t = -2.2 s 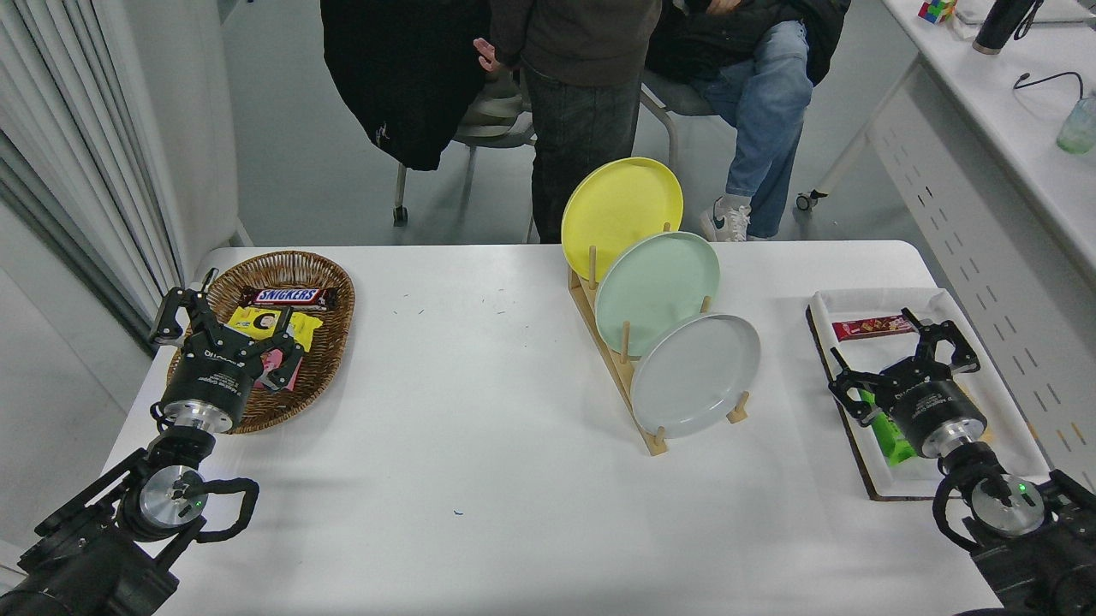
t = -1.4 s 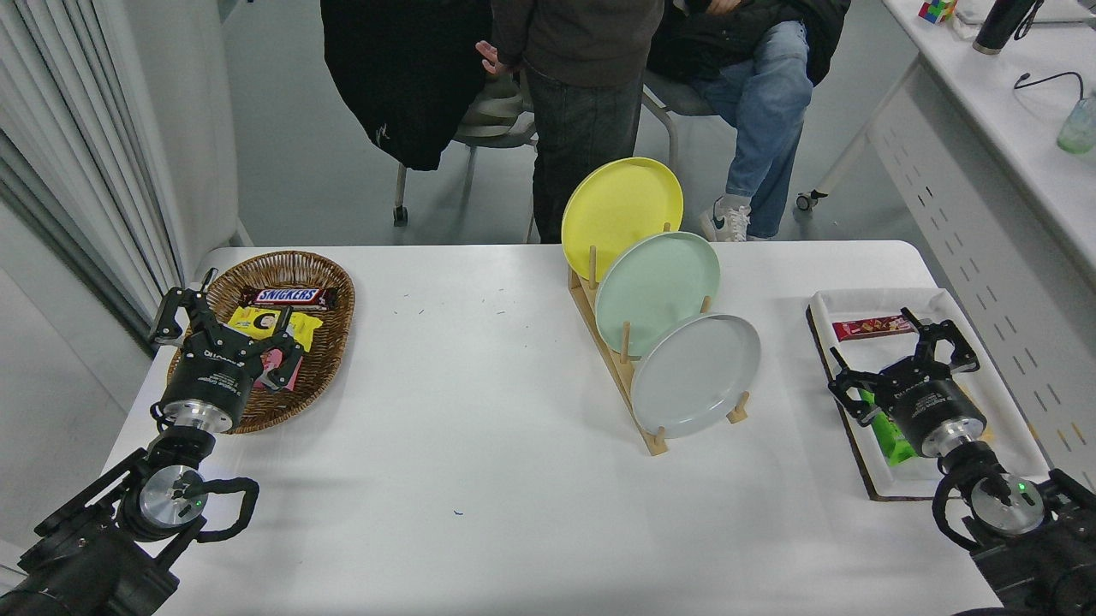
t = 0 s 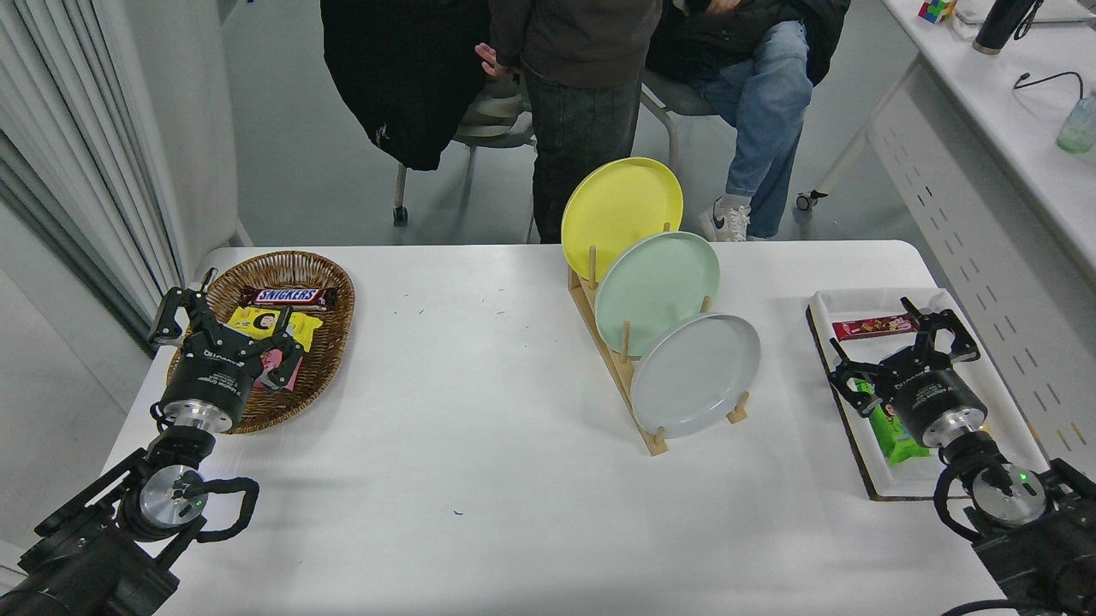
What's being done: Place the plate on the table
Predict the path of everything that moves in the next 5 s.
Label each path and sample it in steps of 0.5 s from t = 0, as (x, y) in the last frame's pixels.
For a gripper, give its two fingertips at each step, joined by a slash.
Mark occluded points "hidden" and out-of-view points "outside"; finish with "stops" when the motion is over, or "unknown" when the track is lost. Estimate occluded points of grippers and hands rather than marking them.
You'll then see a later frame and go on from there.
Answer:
robot's right gripper: (908, 305)/(842, 340) (918, 295)/(852, 332) (938, 283)/(875, 326) (940, 268)/(882, 319) (931, 251)/(890, 313) (910, 264)/(895, 331) (895, 265)/(889, 332) (874, 244)/(875, 312) (853, 254)/(861, 321) (824, 268)/(835, 335) (814, 277)/(826, 347)

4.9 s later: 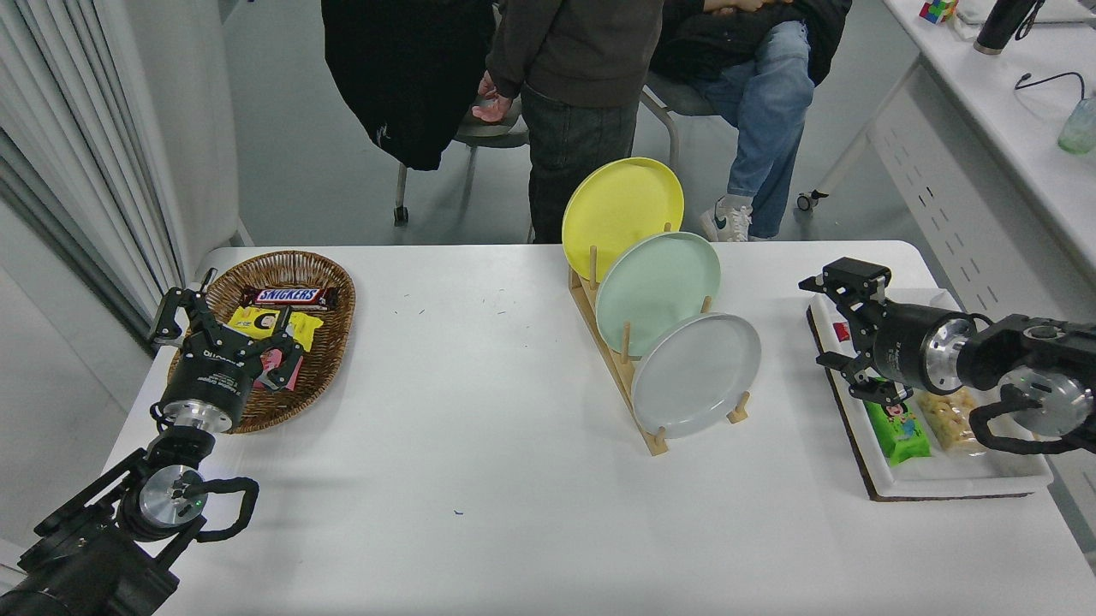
robot's right gripper: (811, 276)/(824, 344) (820, 276)/(832, 347) (815, 261)/(827, 332) (793, 246)/(802, 318) (774, 249)/(782, 322) (736, 283)/(752, 354) (713, 271)/(731, 340) (707, 267)/(719, 338) (698, 278)/(708, 350) (699, 272)/(707, 343) (693, 271)/(700, 341)

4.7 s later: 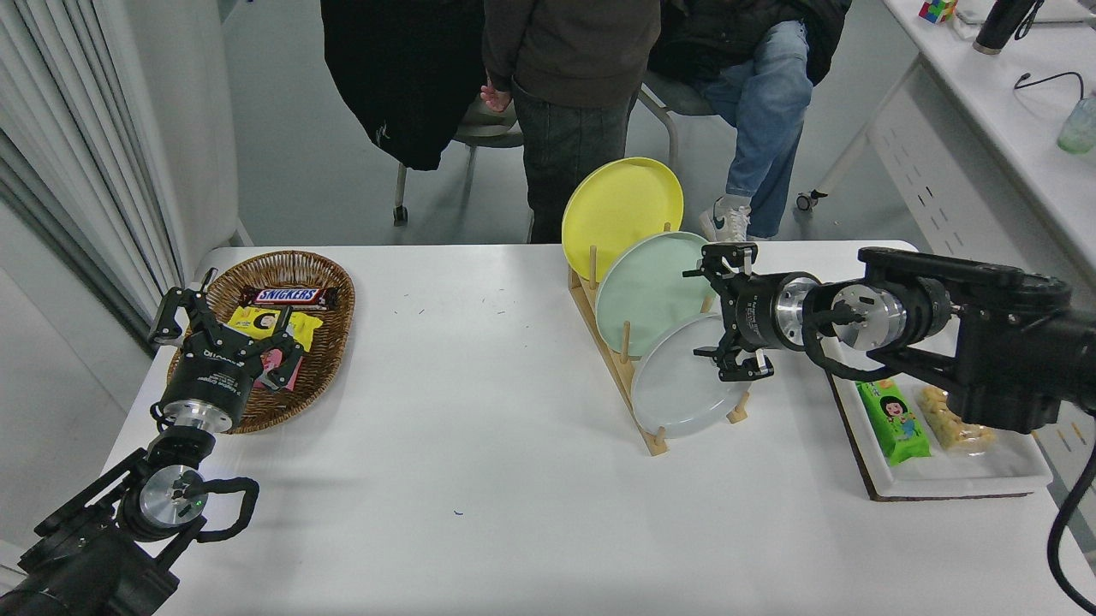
robot's right gripper: (695, 270)/(702, 341) (693, 271)/(700, 341) (689, 270)/(694, 334) (693, 278)/(702, 343) (701, 273)/(710, 338) (700, 283)/(706, 329) (702, 287)/(708, 328) (704, 285)/(709, 327) (705, 279)/(709, 316) (706, 285)/(709, 322) (710, 289)/(712, 324)

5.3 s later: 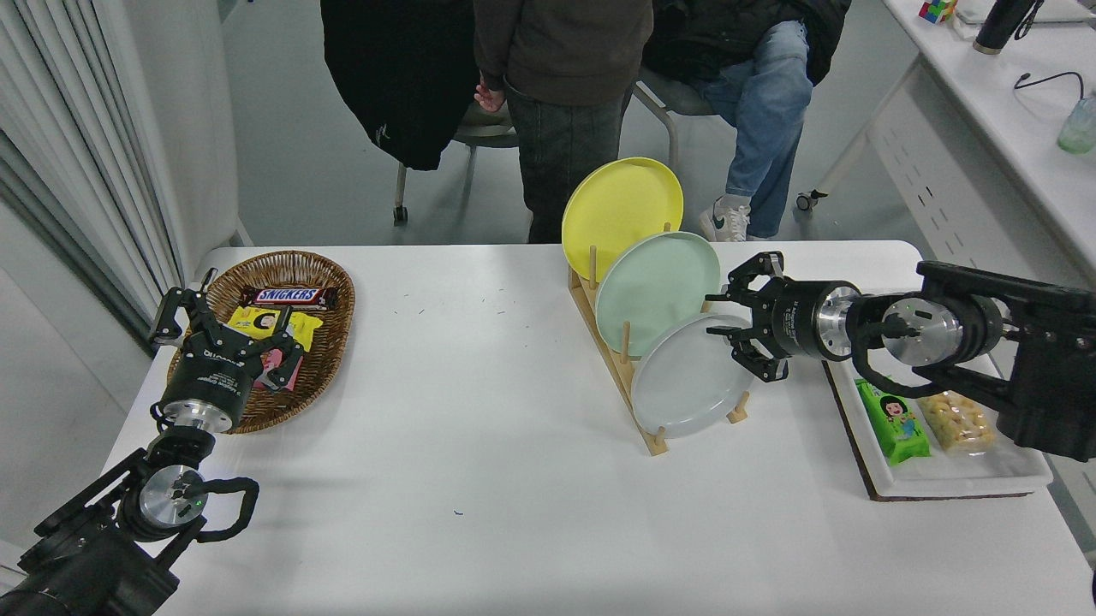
robot's right gripper: (716, 293)/(717, 319) (712, 289)/(712, 313) (709, 292)/(709, 311) (708, 292)/(707, 310) (711, 293)/(711, 309) (715, 295)/(715, 306) (716, 297)/(717, 306) (717, 299)/(717, 304) (719, 300)/(719, 300) (713, 297)/(713, 297) (711, 283)/(711, 283)

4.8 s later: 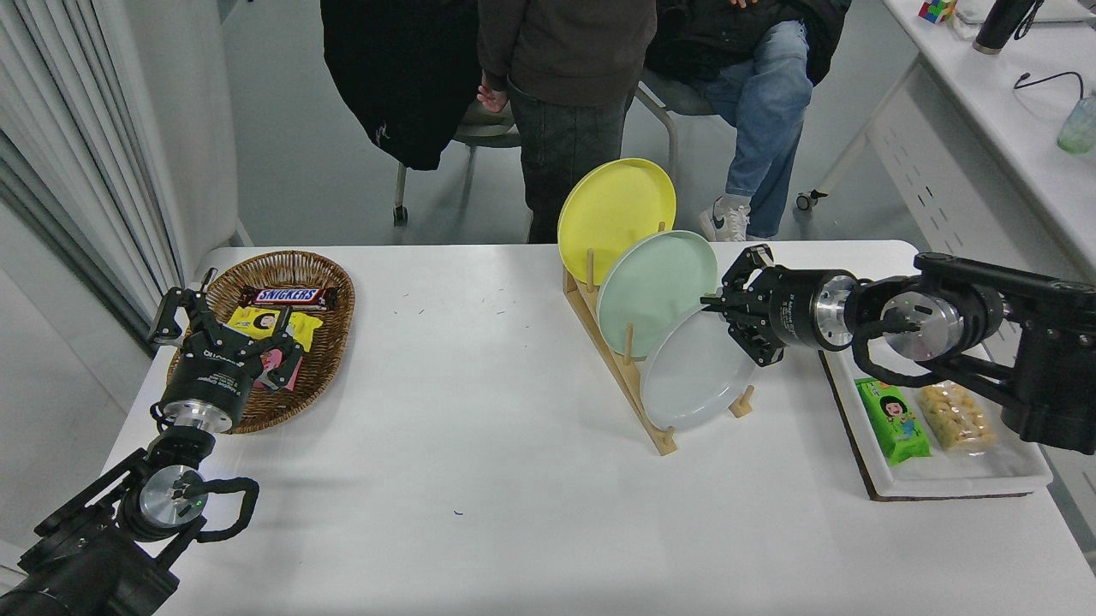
grey plate: (699, 366) (705, 356) (696, 354) (675, 357) (639, 377) (585, 406) (529, 429) (507, 430) (519, 428) (525, 466) (525, 511)
robot's right gripper: (710, 291)/(710, 291) (712, 277)/(712, 277) (694, 268)/(694, 268) (665, 260)/(665, 260) (633, 282)/(633, 282) (581, 317)/(581, 317) (536, 339)/(536, 339) (529, 356)/(529, 356) (565, 347)/(565, 347) (567, 394)/(567, 394) (570, 451)/(570, 451)

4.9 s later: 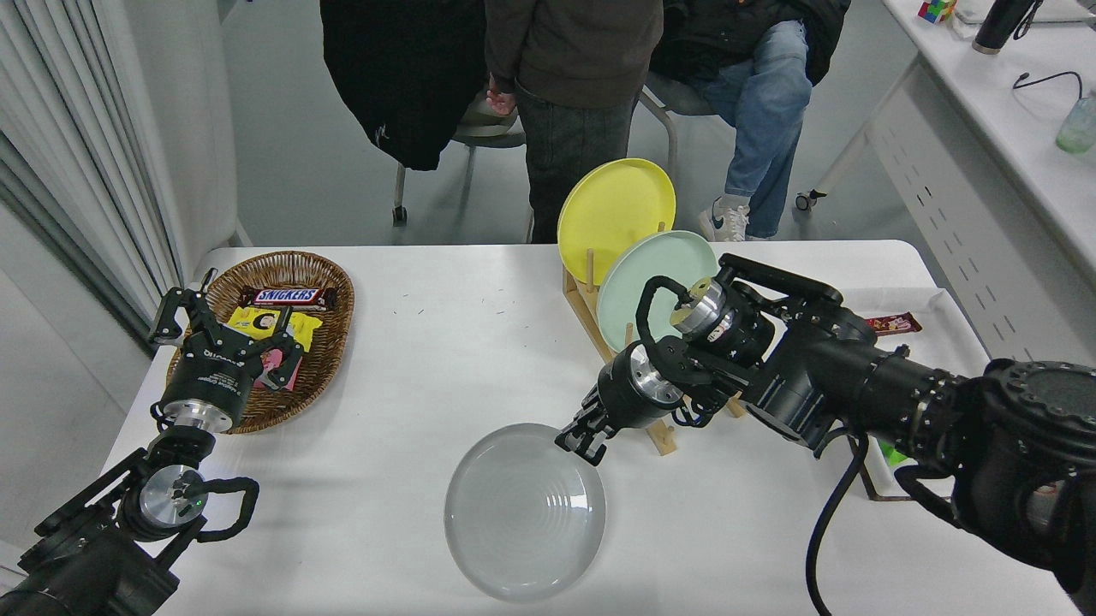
grey plate: (526, 512) (524, 510) (527, 501) (523, 494) (530, 495) (537, 499) (539, 502) (550, 515) (555, 524) stops
robot's right gripper: (570, 445)/(570, 445) (577, 449)/(577, 449) (582, 446)/(582, 446) (577, 439)/(577, 439) (585, 445)/(585, 445) (592, 448)/(592, 448) (593, 453)/(593, 453) (603, 447)/(592, 459) (604, 429)/(579, 467) (582, 391)/(565, 454) (553, 313)/(553, 384)

